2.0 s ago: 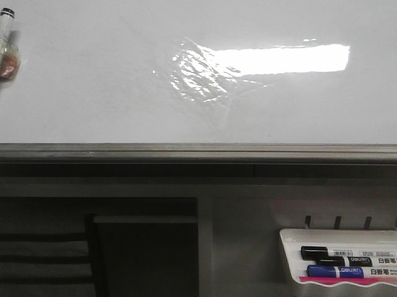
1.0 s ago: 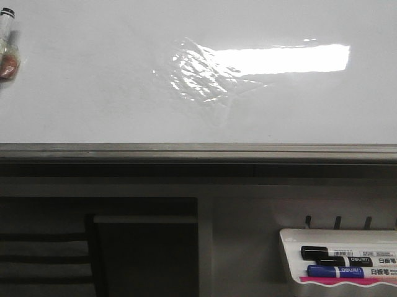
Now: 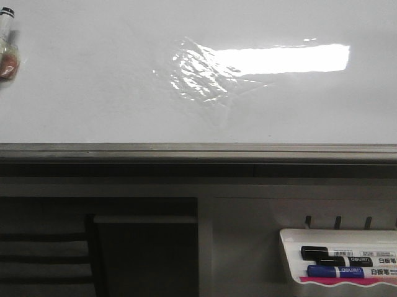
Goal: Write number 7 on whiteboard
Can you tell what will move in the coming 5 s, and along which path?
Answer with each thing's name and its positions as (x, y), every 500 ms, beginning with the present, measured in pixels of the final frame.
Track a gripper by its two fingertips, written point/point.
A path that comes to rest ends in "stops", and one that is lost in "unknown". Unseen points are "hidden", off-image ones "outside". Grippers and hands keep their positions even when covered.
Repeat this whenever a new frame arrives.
black marker with taped red magnet: (4, 53) (4, 53) (4, 53) (4, 53) (4, 53) (4, 53) (4, 53) (5, 54) (10, 61) (15, 78) (95, 67)
left gripper: outside outside outside outside outside outside (10, 101)/(2, 78) (14, 90)/(12, 68) (15, 91)/(17, 73) (6, 108)/(4, 91) (71, 106)/(64, 77)

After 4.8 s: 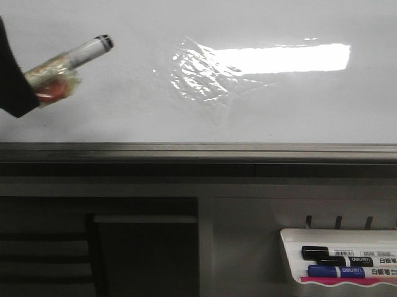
black marker with taped red magnet: (50, 73) (163, 57) (166, 57) (169, 56) (175, 54) (236, 60) (367, 78) (392, 51) (366, 19) (282, 41) (280, 58)
left gripper: (29, 108)/(21, 85) (134, 103)/(127, 65) (139, 104)/(134, 65) (143, 103)/(138, 64) (144, 100)/(143, 61) (145, 98)/(149, 61) outside outside outside outside outside
right gripper: outside outside outside (193, 70)/(205, 43) (199, 68)/(209, 42) (206, 68)/(216, 41) outside outside (374, 15)/(383, 4) (289, 47)/(306, 43) (284, 63)/(303, 62)

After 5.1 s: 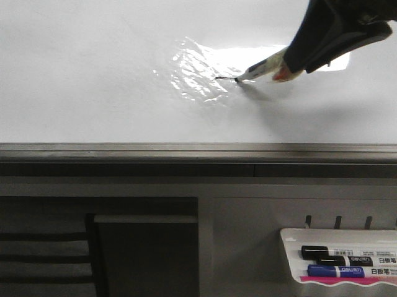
black marker with taped red magnet: (284, 60) (298, 64) (291, 83) (296, 19) (318, 8) (328, 14) (326, 15) (120, 23) (15, 47) (2, 62) (2, 69)
left gripper: outside outside outside (140, 25)/(141, 3) (271, 44)/(266, 6) (303, 59)/(306, 12) (297, 63)/(304, 14) (106, 56)/(106, 26) outside (1, 68)/(4, 54) (1, 76)/(2, 66)
right gripper: (288, 66)/(307, 64) (306, 68)/(324, 68) (300, 92)/(314, 74) outside outside outside outside outside outside outside outside

